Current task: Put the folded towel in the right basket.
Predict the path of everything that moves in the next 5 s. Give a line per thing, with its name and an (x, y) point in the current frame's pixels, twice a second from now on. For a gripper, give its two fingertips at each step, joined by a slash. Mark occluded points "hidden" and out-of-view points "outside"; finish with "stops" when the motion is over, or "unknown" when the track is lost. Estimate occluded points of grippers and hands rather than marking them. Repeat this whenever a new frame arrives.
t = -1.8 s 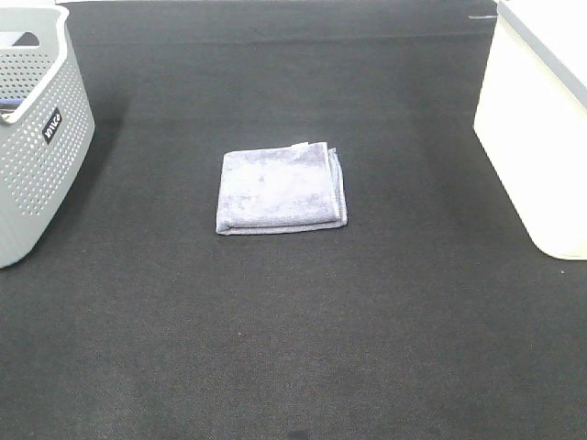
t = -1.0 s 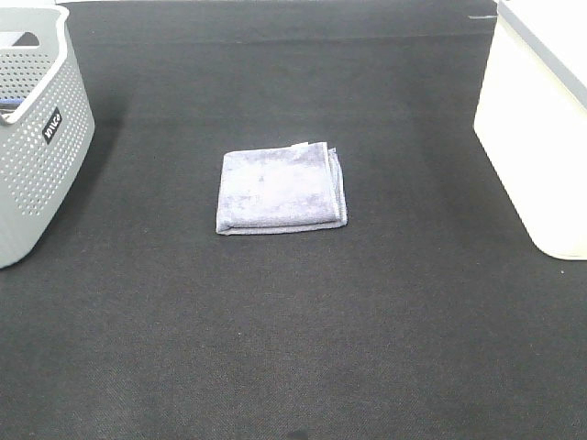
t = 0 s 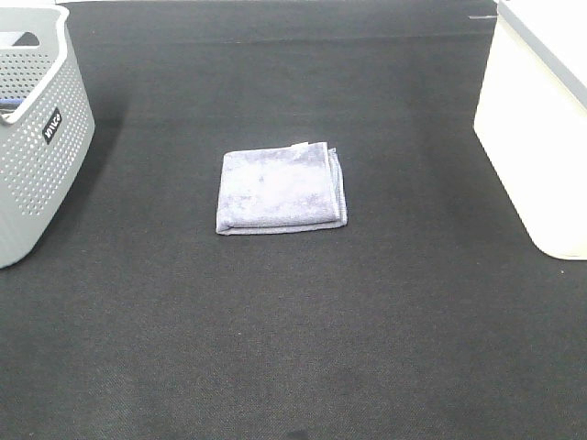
folded lavender towel: (281, 189) (281, 189) (281, 189) (281, 189) (281, 189) (281, 189) (281, 189) (281, 189) (281, 189) (281, 189) (294, 172)
black robot gripper: outside outside outside outside outside outside outside (353, 58)/(405, 60) (330, 114)/(376, 122) (323, 150)/(364, 161) (325, 139)/(357, 148)

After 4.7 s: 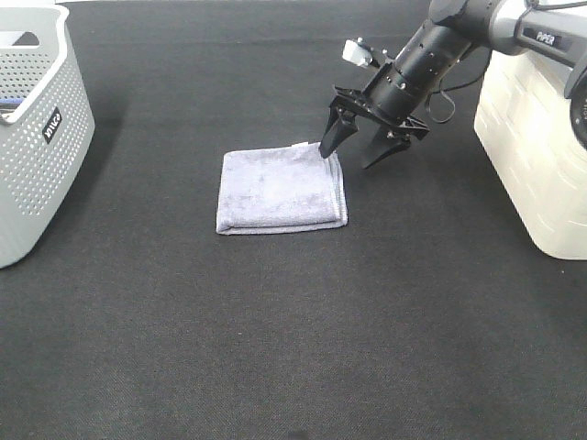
folded lavender towel: (281, 189) (300, 163) (320, 137) (349, 87) (432, 22) (565, 8) hidden hidden hidden hidden hidden
black robot gripper: (324, 157)/(364, 168) (326, 131)/(353, 138) (329, 104)/(343, 108) (330, 87)/(336, 88) outside outside outside outside outside outside outside

